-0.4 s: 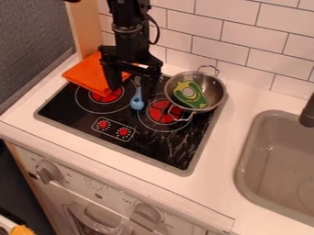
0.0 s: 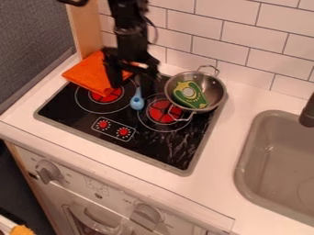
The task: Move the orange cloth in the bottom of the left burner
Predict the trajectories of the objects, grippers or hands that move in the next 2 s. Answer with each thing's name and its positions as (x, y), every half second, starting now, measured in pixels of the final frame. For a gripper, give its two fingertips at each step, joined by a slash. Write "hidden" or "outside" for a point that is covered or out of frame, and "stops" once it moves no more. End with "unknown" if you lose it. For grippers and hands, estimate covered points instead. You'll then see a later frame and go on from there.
orange cloth: (101, 72) (101, 72) (101, 73) (86, 103) (57, 122)
black robot gripper: (116, 87)/(147, 97) (95, 66)/(121, 72) (93, 68)/(116, 75) (78, 95)/(104, 104) (48, 114)/(76, 121)

